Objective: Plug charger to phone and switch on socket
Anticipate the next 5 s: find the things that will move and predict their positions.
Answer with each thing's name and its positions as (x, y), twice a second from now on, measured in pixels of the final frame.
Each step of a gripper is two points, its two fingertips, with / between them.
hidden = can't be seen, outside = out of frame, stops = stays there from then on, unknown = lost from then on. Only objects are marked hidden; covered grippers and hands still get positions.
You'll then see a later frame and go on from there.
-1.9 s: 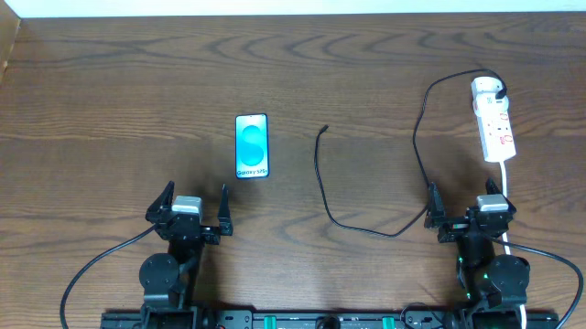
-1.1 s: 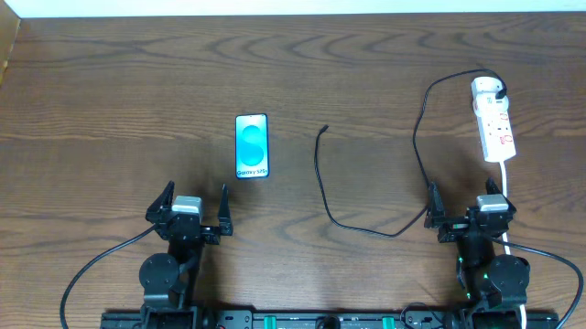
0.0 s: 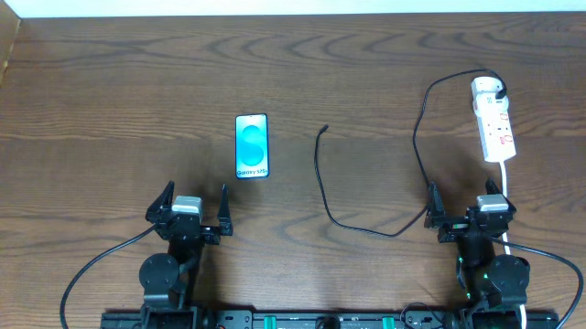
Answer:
robot's left gripper: (166, 187)/(220, 196) (166, 187)/(220, 196) (166, 187)/(220, 196) (167, 187)/(221, 195) (165, 170)/(219, 180) (167, 125)/(223, 137) (189, 86)/(242, 98) (215, 98)/(261, 105) (221, 122)/(264, 124) (227, 138)/(268, 140) (232, 136)/(273, 138)

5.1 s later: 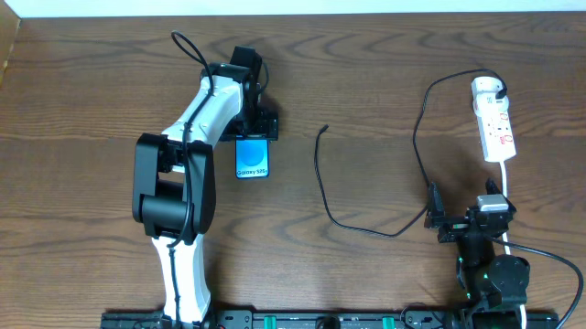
robot's left gripper: (232, 136)/(273, 138) (232, 145)/(272, 144) (239, 145)/(278, 144) (240, 145)/(278, 144) (240, 145)/(278, 144) (240, 145)/(279, 142) (241, 146)/(277, 144) (240, 156)/(277, 154) (239, 151)/(280, 149) (241, 147)/(278, 145) (245, 146)/(275, 145)

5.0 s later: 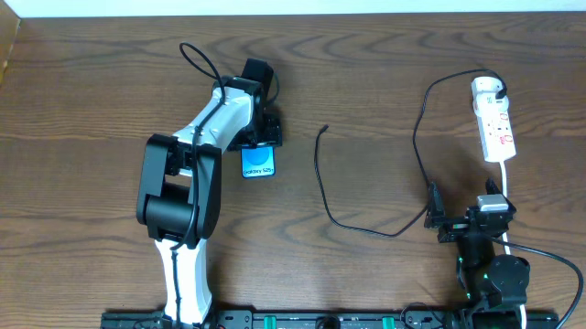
Galaxy phone with blue screen: (257, 145) (253, 152) (252, 149) (261, 144) (270, 139) (283, 134) (296, 129) (305, 124) (303, 123) (281, 130) (251, 138)
robot's left gripper: (245, 146)/(275, 145) (240, 153)/(271, 152) (239, 150)/(271, 148) (253, 139)/(285, 134) (264, 137)/(291, 122) (285, 138)/(305, 116) (296, 140)/(312, 110) (305, 140)/(316, 106) (308, 140)/(318, 103) (275, 143)/(288, 112) (231, 146)/(248, 120)

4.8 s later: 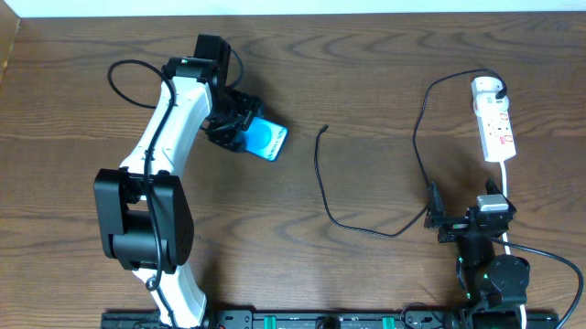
Galaxy phone with blue screen: (257, 136) (241, 140) (242, 140) (247, 142) (258, 150) (266, 155) (266, 155) (266, 155) (267, 156) (270, 158) (271, 159)
robot's left gripper: (243, 146)/(259, 118) (226, 146)/(245, 120) (227, 145)/(245, 119) (232, 144)/(250, 118) (249, 138)/(262, 114) (252, 137)/(264, 113) (231, 137)/(253, 102) (252, 155)/(273, 120) (254, 173)/(274, 140) (261, 172)/(280, 137) (258, 170)/(286, 147)
robot's right gripper: (433, 184)/(485, 181) (435, 184)/(488, 181) (425, 180)/(476, 171) (419, 131)/(470, 118) (332, 132)/(361, 120) (303, 142)/(331, 127) (325, 132)/(359, 123) (346, 137)/(383, 135) (350, 139)/(388, 137) stops

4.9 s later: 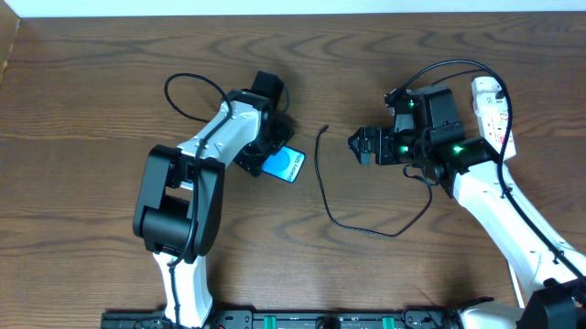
Galaxy phone with blue screen: (273, 159) (265, 158) (257, 157) (250, 155) (245, 154) (245, 154) (245, 154) (245, 154) (245, 154) (240, 158) (233, 163)
robot's left gripper: (260, 172)/(285, 146) (223, 163)/(256, 146) (221, 155)/(255, 142) (219, 137)/(255, 134) (217, 149)/(257, 147) (230, 158)/(268, 141) (223, 160)/(258, 139) (231, 158)/(258, 141) (231, 157)/(257, 141) (235, 157)/(257, 136) (219, 168)/(245, 150)

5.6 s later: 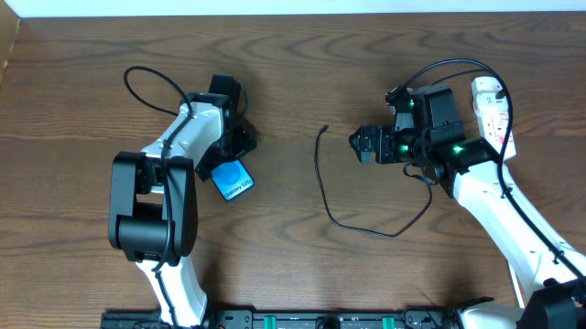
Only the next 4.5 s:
Galaxy phone with blue screen: (225, 170) (227, 168) (228, 167) (226, 168) (224, 171) (227, 169) (240, 164) (255, 160) (264, 155) (270, 149)
robot's left gripper: (205, 174)/(241, 153) (210, 171)/(247, 154) (209, 180)/(242, 155) (208, 176)/(234, 156) (208, 177)/(233, 157) (209, 172)/(234, 151) (229, 173)/(251, 149) (249, 175)/(263, 145) (264, 169)/(273, 138) (269, 161)/(275, 128)

